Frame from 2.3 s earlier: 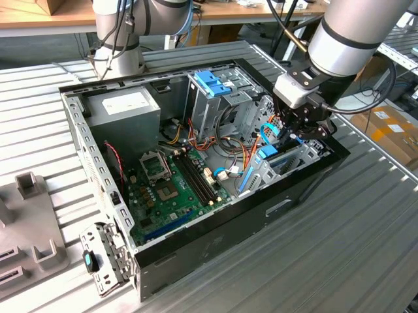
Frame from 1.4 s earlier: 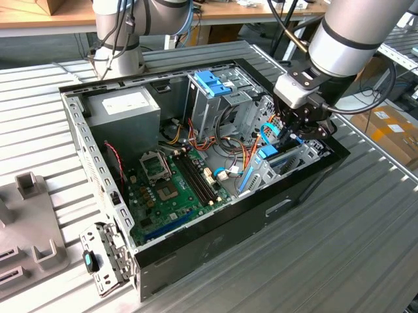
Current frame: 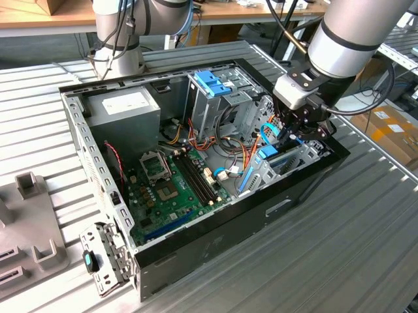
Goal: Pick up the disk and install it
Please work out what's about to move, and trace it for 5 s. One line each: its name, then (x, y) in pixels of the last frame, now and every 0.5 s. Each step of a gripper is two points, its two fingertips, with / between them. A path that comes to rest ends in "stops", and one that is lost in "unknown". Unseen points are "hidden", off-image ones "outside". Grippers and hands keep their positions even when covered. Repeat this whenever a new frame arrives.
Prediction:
gripper: (284, 138)/(287, 140) (284, 138)/(286, 140) (284, 139)/(286, 141) (284, 140)/(286, 142) (283, 140)/(286, 142) (281, 138)/(288, 144) (278, 134)/(292, 147) (279, 133)/(293, 146) (279, 132)/(293, 146) (279, 133)/(293, 146) (276, 135)/(290, 149)

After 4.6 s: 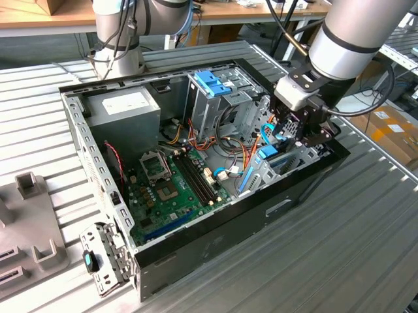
gripper: (279, 133)/(293, 147) (276, 135)/(290, 149) (276, 134)/(290, 147) (276, 134)/(290, 148) (280, 132)/(294, 146) (284, 131)/(298, 144) stops

